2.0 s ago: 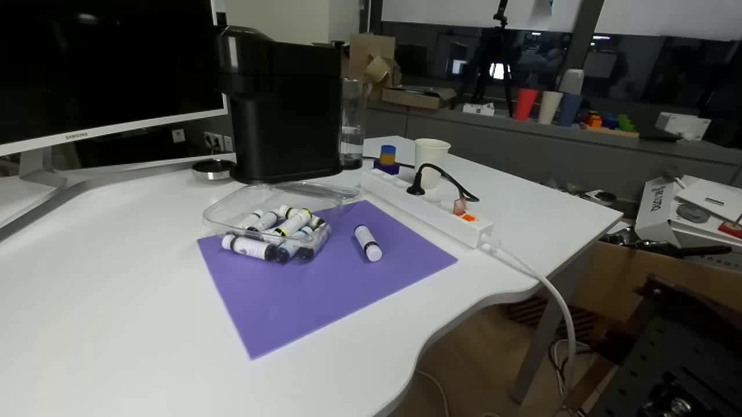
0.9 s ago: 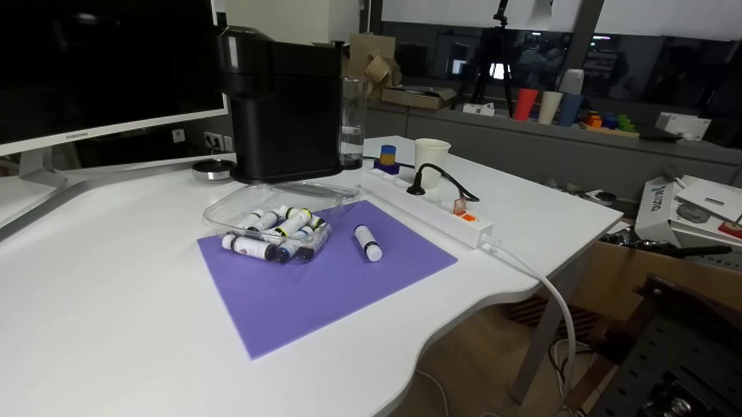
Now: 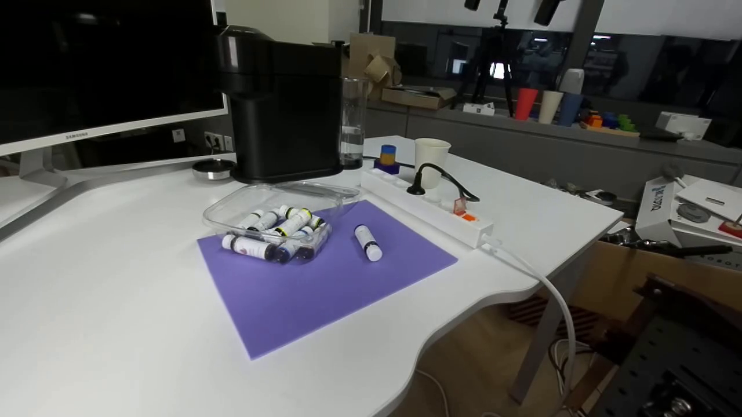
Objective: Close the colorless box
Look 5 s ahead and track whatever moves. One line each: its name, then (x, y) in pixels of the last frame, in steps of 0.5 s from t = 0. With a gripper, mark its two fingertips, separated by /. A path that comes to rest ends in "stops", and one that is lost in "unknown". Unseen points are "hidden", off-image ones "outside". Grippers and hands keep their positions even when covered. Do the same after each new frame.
gripper: (536, 21)/(473, 8) (472, 63)/(417, 44) (468, 72)/(412, 55) (455, 117)/(405, 103) (410, 142)/(365, 130) (389, 155)/(343, 143) (379, 169)/(336, 156) (364, 191)/(324, 173) (355, 197)/(317, 175) (359, 203)/(322, 179) (366, 209)/(330, 186)

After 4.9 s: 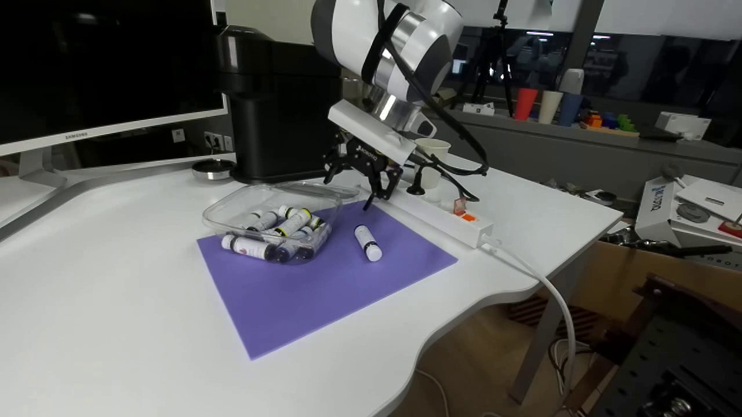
clear plastic box with hinged lid: (278, 220) (278, 220) (278, 220) (278, 220) (275, 219) (272, 215) (269, 207) (267, 190) (267, 183) (267, 194) (267, 215)
gripper: (366, 208)/(330, 185) (367, 211)/(332, 188) (364, 208)/(328, 186) (357, 203)/(320, 183) (348, 198)/(311, 178) (341, 189)/(302, 173) (329, 179)/(289, 173) (322, 167)/(284, 175) (333, 174)/(306, 198) (343, 174)/(336, 209) (360, 158)/(347, 189)

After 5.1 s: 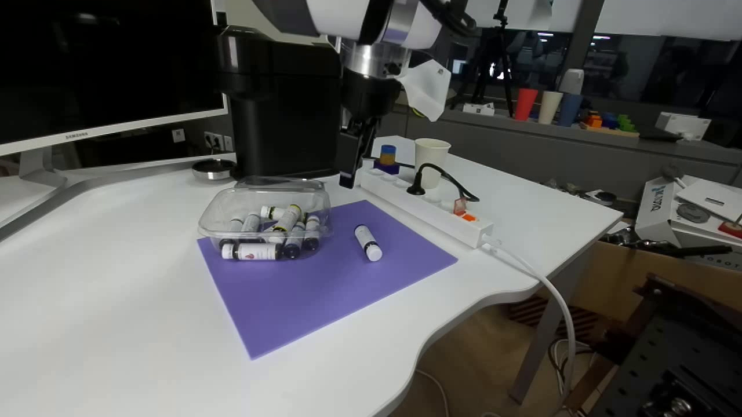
gripper: (363, 156)/(347, 184) (364, 143)/(338, 151) (352, 146)/(323, 144) (341, 148)/(307, 138) (338, 161)/(304, 143) (322, 172)/(287, 149) (325, 190)/(288, 168) (328, 200)/(289, 181) (336, 198)/(297, 180) (338, 195)/(302, 177) (322, 195)/(287, 177)

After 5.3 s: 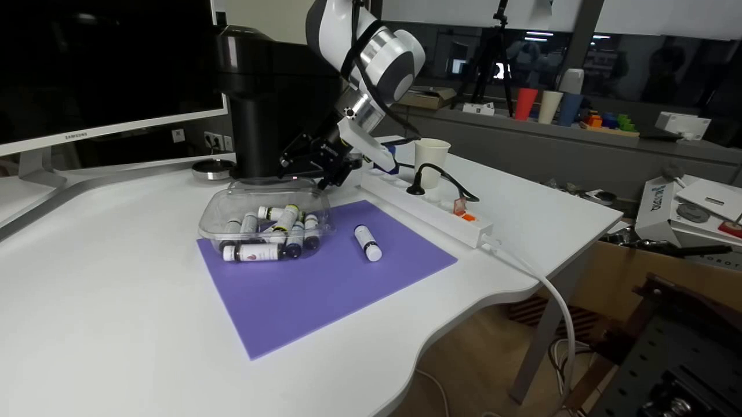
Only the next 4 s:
clear plastic box with hinged lid: (267, 219) (266, 221) (251, 214) (238, 188) (249, 197) (242, 202) (237, 210) (238, 227) (239, 242)
gripper: (314, 195)/(281, 180) (299, 191)/(271, 185) (272, 175)/(249, 174) (256, 166)/(247, 165) (275, 184)/(282, 179) (285, 191)/(295, 189) (300, 194)/(315, 197) (299, 185)/(318, 194) (281, 181)/(298, 193)

